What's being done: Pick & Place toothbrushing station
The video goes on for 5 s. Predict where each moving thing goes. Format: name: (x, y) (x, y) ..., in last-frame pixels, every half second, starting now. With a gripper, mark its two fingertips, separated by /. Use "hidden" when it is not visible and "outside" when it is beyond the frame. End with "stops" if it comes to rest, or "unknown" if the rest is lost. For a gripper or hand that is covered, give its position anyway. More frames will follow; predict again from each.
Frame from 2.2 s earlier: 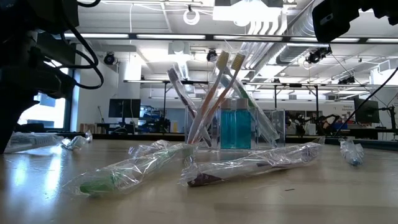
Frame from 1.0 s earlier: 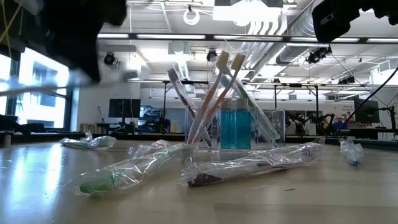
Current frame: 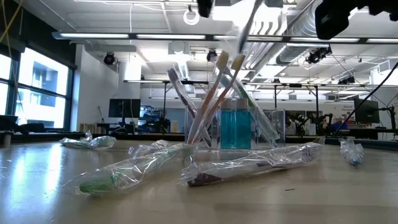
wrapped blue toothbrush: (254, 10) (275, 14) (283, 27) (283, 33) (284, 39) (284, 41) (286, 49) (288, 48) (286, 52) (273, 85) (266, 101)
robot's left gripper: outside outside outside (293, 1)/(293, 1) (293, 1)/(293, 1) (292, 4)/(293, 2) (286, 2)/outside (240, 4)/outside outside (167, 30)/(168, 25) (165, 36)/(166, 32)
robot's right gripper: outside outside outside outside outside outside outside (295, 5)/(295, 6) (282, 24)/(282, 24) (262, 65)/(262, 65) (255, 78)/(255, 79)

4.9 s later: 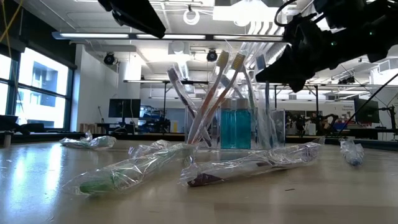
robot's left gripper: (165, 36)/(166, 32) (161, 40)/(162, 36) (153, 49)/(153, 45) (162, 70)/(162, 68) (164, 68)/(169, 62) (161, 71)/(163, 67) (166, 67)/(168, 62) (165, 68)/(171, 60) (131, 94)/(127, 92) (100, 104)/(87, 112) (105, 132)/(91, 138)
robot's right gripper: (255, 78)/(255, 78) (255, 77)/(255, 84) (256, 63)/(256, 72) (278, 21)/(271, 34) outside outside outside outside outside outside outside

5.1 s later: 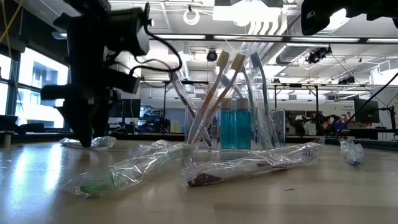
wrapped pale green toothbrush: (88, 142) (88, 142) (87, 138) (111, 113) (145, 53) (194, 30) (200, 47) (204, 78) (202, 92) (197, 94) (195, 94)
robot's left gripper: (103, 138)/(89, 146) (90, 152)/(80, 159) (97, 155)/(97, 156) (133, 113)/(133, 113) (178, 19)/(178, 19) outside (202, 26)/(202, 26) (208, 56)/(208, 56) (198, 77)/(198, 77) (194, 79)/(194, 79) (194, 83)/(194, 83)

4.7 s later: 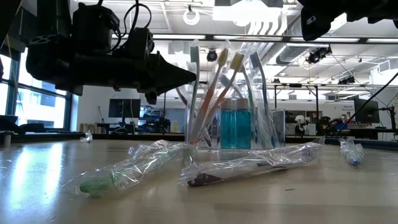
wrapped purple and white toothbrush: (254, 164) (254, 164) (254, 164) (254, 164) (254, 164) (254, 164) (254, 164) (254, 164) (254, 165) (251, 157) (252, 123)
robot's left gripper: (194, 81)/(194, 81) (193, 84)/(193, 84) (193, 87)/(193, 86) (193, 82)/(194, 74) (193, 43)/(189, 33) (188, 33)/(179, 21) (183, 29)/(172, 16) (181, 28)/(169, 13) (181, 28)/(169, 13) (181, 29)/(169, 13) (173, 15)/outside
robot's right gripper: outside outside outside outside outside outside (326, 59)/(302, 64) (326, 127)/(294, 126) (327, 155)/(296, 154) (315, 156)/(307, 156) (306, 136)/(306, 136)

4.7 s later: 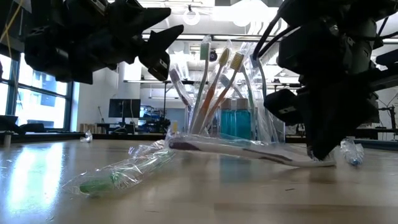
wrapped purple and white toothbrush: (250, 152) (254, 103) (258, 55) (262, 6) (248, 7) (237, 20) (237, 34) (245, 27) (250, 20) stops
robot's left gripper: (180, 27)/(168, 11) (178, 11)/outside (225, 15)/outside outside (244, 18)/outside (242, 22)/(242, 6) (240, 34)/(241, 31) (246, 39)/(247, 36) outside (261, 5)/(261, 3) (260, 10)/(260, 8)
robot's right gripper: (312, 155)/(311, 155) (309, 112)/(309, 112) (302, 44)/(301, 43) (291, 23)/(291, 23) (283, 24)/(283, 24) (281, 18)/(281, 18) outside outside outside outside outside

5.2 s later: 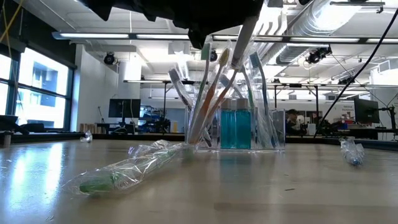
wrapped purple and white toothbrush: (252, 19) (252, 21) (272, 27) (303, 21) (304, 37) (288, 58) (272, 80) (270, 95) stops
robot's left gripper: (258, 15)/(259, 11) (257, 18)/(259, 13) (255, 27)/(261, 4) (242, 68)/(253, 45) (240, 72)/(250, 52) (245, 57)/(253, 31) (247, 27)/outside (246, 27)/outside (246, 27)/outside (244, 32)/(249, 0) (240, 40)/(244, 9)
robot's right gripper: outside outside outside outside (300, 27)/(301, 28) (282, 40)/(283, 41) (269, 69)/(269, 69) (267, 91)/(267, 91) (265, 96)/(267, 97) (267, 88)/(271, 92) (337, 61)/(328, 77)

